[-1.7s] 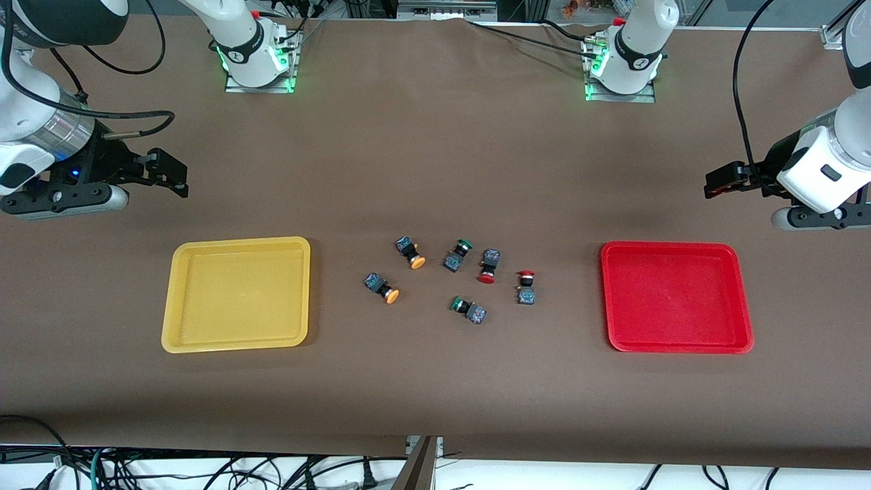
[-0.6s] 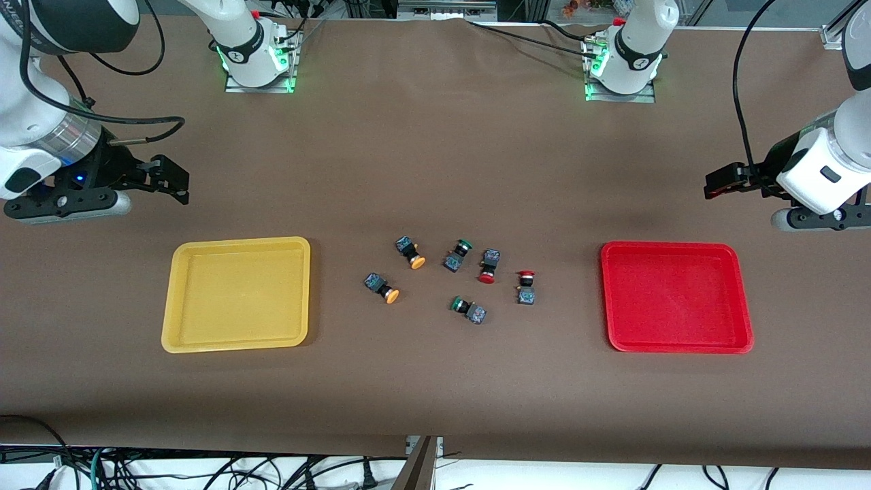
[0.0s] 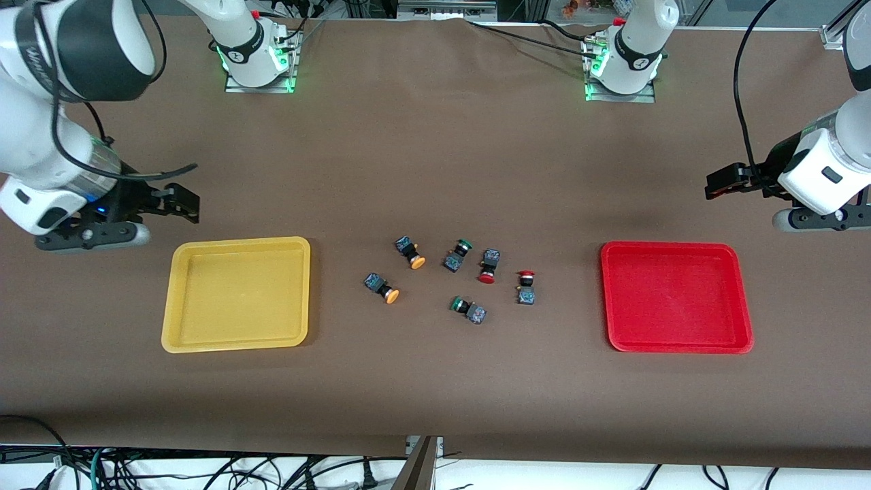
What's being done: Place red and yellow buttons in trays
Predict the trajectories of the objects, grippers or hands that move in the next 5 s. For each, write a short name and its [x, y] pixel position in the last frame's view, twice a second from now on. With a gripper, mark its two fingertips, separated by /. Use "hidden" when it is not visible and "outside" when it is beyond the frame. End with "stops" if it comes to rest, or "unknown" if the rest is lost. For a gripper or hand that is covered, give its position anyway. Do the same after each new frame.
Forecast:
yellow push button: [381, 287] [381, 287] [381, 287] [383, 287] [387, 287] [390, 290] [390, 295] [389, 297] [363, 303] [333, 310] hidden
robot's left gripper: [708, 194]/[761, 191] [711, 197]/[764, 194] [710, 201]/[762, 199] [693, 214]/[743, 213] [601, 261]/[646, 262] [551, 295]/[590, 295] [516, 296]/[553, 296] [511, 293]/[547, 293] [515, 291]/[534, 291] [537, 301]/[553, 302] [650, 302]/[667, 303]
robot's right gripper: [141, 223]/[193, 218] [267, 258]/[309, 244] [343, 275]/[378, 260] [370, 285]/[401, 269] [370, 294]/[399, 278] [372, 296]/[397, 283] [373, 298]/[403, 278] [366, 304]/[394, 282] [373, 305]/[387, 294] [349, 307]/[360, 299] [233, 301]/[245, 294]

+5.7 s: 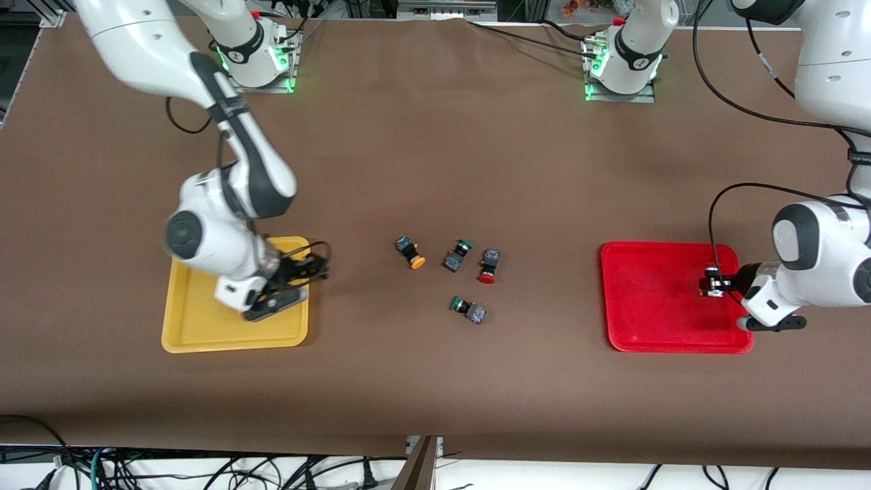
yellow push button: [410, 252] [410, 252] [409, 253] [371, 266] [284, 272] [272, 270] stops
robot's left gripper: [701, 284]/[716, 284] [696, 286]/[711, 286] [695, 286]/[719, 286] [653, 298]/[690, 301] [543, 277]/[581, 282] [475, 252]/[511, 256] [466, 249]/[501, 253] [472, 253]/[506, 258] [475, 254]/[508, 259] [480, 254]/[499, 257] [511, 270]/[527, 272]
robot's right gripper: [296, 288]/[326, 275] [384, 251]/[415, 243] [397, 250]/[417, 246] [361, 269]/[379, 263] [268, 285]/[288, 276] [252, 284]/[290, 272] [211, 238]/[257, 227] [154, 184]/[205, 173] [126, 190]/[176, 181] [116, 193]/[169, 183] [113, 199]/[166, 190]

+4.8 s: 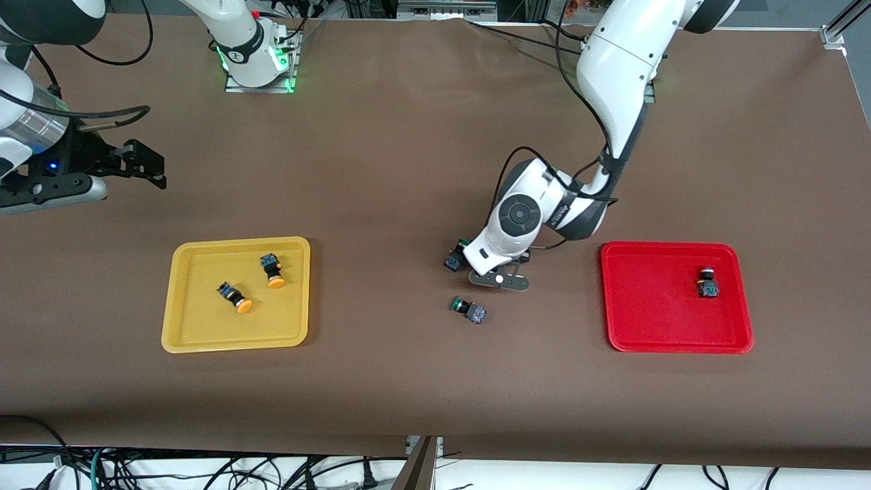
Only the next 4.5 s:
red push button: hidden [610, 289] [644, 287] [653, 285] [647, 285] stops
robot's left gripper: [487, 259]/[502, 261] [586, 285]/[603, 286] [651, 282]/[667, 283] [635, 273]/[650, 275] [640, 281]/[672, 284] [681, 288]/[725, 293] [706, 258]/[754, 263] [717, 189]/[769, 188] [702, 186]/[754, 184] [703, 189]/[755, 188]
robot's right gripper: [109, 195]/[163, 185] [112, 208]/[165, 200] stops

